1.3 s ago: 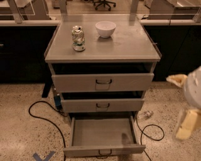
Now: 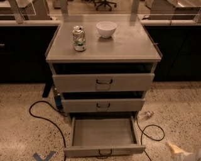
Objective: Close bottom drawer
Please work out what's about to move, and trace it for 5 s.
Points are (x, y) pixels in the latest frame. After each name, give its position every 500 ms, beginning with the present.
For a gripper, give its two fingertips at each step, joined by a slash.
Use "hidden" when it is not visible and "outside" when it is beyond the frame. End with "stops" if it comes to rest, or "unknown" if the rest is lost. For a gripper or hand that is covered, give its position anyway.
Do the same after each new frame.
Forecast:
robot gripper with yellow fingers: (167, 143)/(176, 160) (164, 143)/(172, 160) (158, 142)/(163, 160) (154, 144)/(158, 160) (154, 149)/(157, 160) (154, 153)/(157, 160) outside outside outside outside outside

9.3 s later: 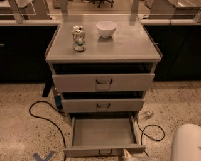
grey drawer with black handle: (104, 137) (104, 135) (104, 133) (104, 133) (104, 133) (104, 131) (104, 129) stops
robot gripper with yellow fingers: (124, 150)/(117, 160) (121, 145)/(114, 160) (119, 140)/(111, 160) (122, 148)/(115, 160) (121, 147)/(113, 160) (120, 142)/(111, 160) (118, 138)/(109, 160) (122, 146)/(112, 160) (127, 153)/(117, 160) (130, 153)/(119, 160) (129, 150)/(120, 160)

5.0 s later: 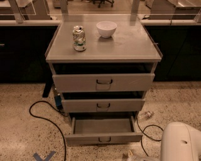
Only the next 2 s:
grey drawer with black handle: (104, 129) (104, 129) (103, 125) (103, 122) (102, 119)
robot gripper with yellow fingers: (129, 150)/(120, 160) (120, 142)/(109, 160) (114, 137)/(103, 159) (108, 130)/(97, 153) (101, 128)/(92, 150)

